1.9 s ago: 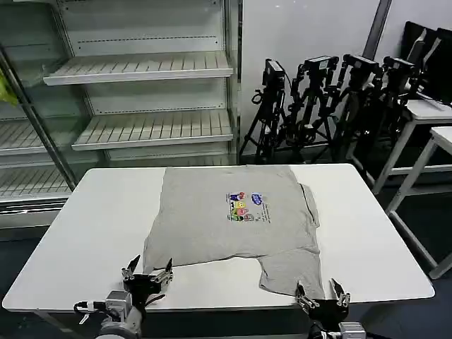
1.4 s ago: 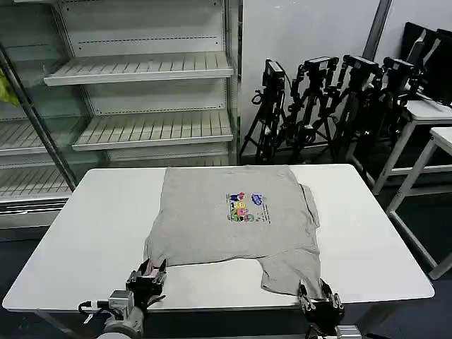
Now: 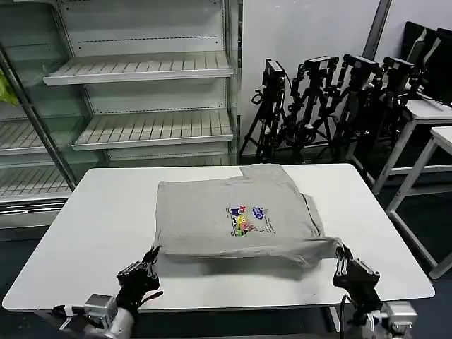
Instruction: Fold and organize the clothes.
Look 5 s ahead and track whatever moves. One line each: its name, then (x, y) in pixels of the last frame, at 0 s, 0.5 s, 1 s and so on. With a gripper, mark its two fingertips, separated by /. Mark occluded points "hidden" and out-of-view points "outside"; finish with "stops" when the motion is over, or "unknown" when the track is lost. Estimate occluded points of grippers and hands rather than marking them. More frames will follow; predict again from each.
gray printed T-shirt: (241, 218) (240, 216) (238, 214) (237, 212) (237, 212) (237, 212) (240, 214) (245, 225) (248, 243) stops
robot's left gripper: (159, 249)/(159, 249) (163, 231)/(164, 231) (151, 217)/(175, 222) (148, 220)/(173, 225) (162, 241)/(163, 241) (164, 245)/(164, 245) (165, 247)/(166, 247) (160, 257)/(160, 258) (136, 282)/(164, 285) (126, 266)/(156, 271) (135, 226)/(161, 228)
robot's right gripper: (334, 233)/(334, 233) (317, 210)/(317, 210) (291, 208)/(315, 203) (287, 212)/(311, 207) (311, 223)/(322, 221) (318, 233)/(318, 233) (319, 236)/(319, 236) (329, 246)/(329, 246) (326, 268)/(355, 266) (332, 243)/(363, 241) (312, 198)/(338, 197)

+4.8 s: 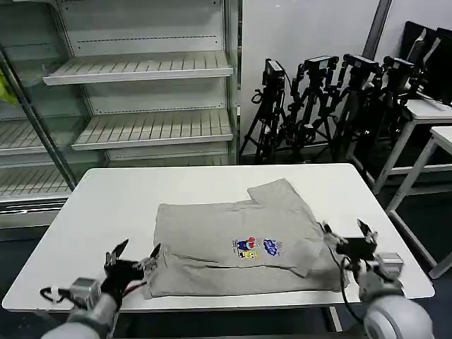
gray printed T-shirt: (248, 246) (248, 246) (248, 246) (248, 246) (245, 241) (242, 239) (242, 239) (241, 238) (242, 247) (240, 256) (241, 255)
robot's left gripper: (131, 242)/(159, 245) (145, 213)/(169, 215) (157, 205)/(179, 208) (168, 208)/(169, 208) (170, 210)/(171, 210) (169, 211)/(170, 211) (168, 204)/(168, 204) (161, 203)/(162, 203) (168, 219)/(168, 219) (158, 231)/(182, 239) (155, 235)/(179, 242)
robot's right gripper: (323, 215)/(352, 214) (296, 183)/(320, 181) (285, 173)/(306, 171) (280, 182)/(299, 180) (287, 187)/(287, 187) (283, 187)/(283, 187) (282, 171)/(282, 171) (293, 173)/(293, 173) (311, 193)/(311, 193) (302, 222)/(326, 218) (305, 228)/(330, 224)

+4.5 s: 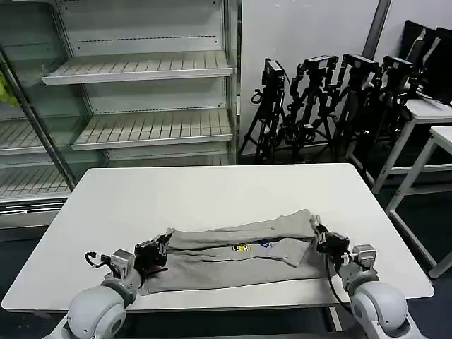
gray printed T-shirt: (240, 256) (241, 255) (241, 255) (242, 255) (222, 254) (202, 254) (182, 254) (211, 249) (221, 249) stops
robot's left gripper: (158, 231)/(182, 239) (155, 235)/(179, 242) (148, 250)/(173, 247) (165, 253)/(168, 252) (166, 250)/(166, 250) (127, 248)/(128, 248) (117, 229)/(117, 228) (187, 217)/(188, 216) (222, 234)/(230, 218) (227, 225)/(237, 210) (179, 241)/(193, 229)
robot's right gripper: (302, 222)/(326, 218) (305, 228)/(330, 224) (306, 239)/(333, 236) (308, 245)/(336, 242) (308, 245)/(337, 243) (310, 244)/(338, 241) (310, 246)/(338, 244) (312, 251)/(340, 250) (311, 253)/(339, 251) (308, 254)/(337, 253) (306, 255)/(334, 254)

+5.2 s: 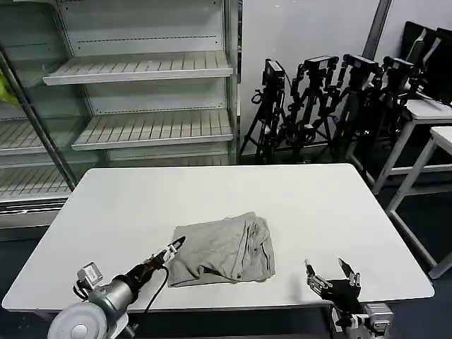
gray printed T-shirt: (222, 251) (222, 251) (222, 250) (222, 249) (196, 243) (133, 230) (115, 222) (166, 222) (216, 222) (238, 224) (242, 227)
robot's left gripper: (169, 249)/(184, 238) (173, 254)/(188, 244) (190, 242)/(192, 241) (190, 237)/(191, 236) (187, 233)/(187, 233) (123, 221)/(124, 221) (94, 188)/(95, 187) (204, 207)/(204, 206) (262, 212)/(280, 203) (279, 204)/(298, 197) (225, 197)/(246, 195)
robot's right gripper: (306, 256)/(334, 254) (310, 256)/(339, 255) (312, 257)/(341, 255) (313, 256)/(342, 255) (313, 255)/(343, 254) (306, 250)/(335, 248) (300, 241)/(328, 239) (306, 247)/(334, 245) (307, 250)/(335, 249) (305, 250)/(334, 248) (305, 240)/(334, 237)

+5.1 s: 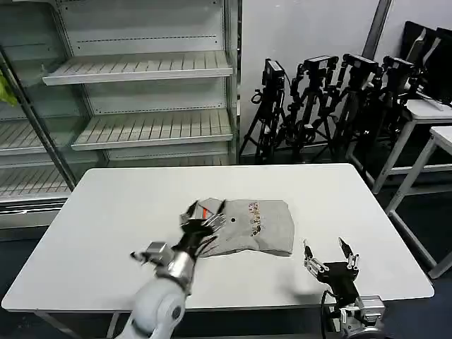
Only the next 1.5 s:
robot's left gripper: (207, 200)/(230, 199) (158, 229)/(187, 229) (155, 240)/(184, 242) (152, 243)/(182, 245)

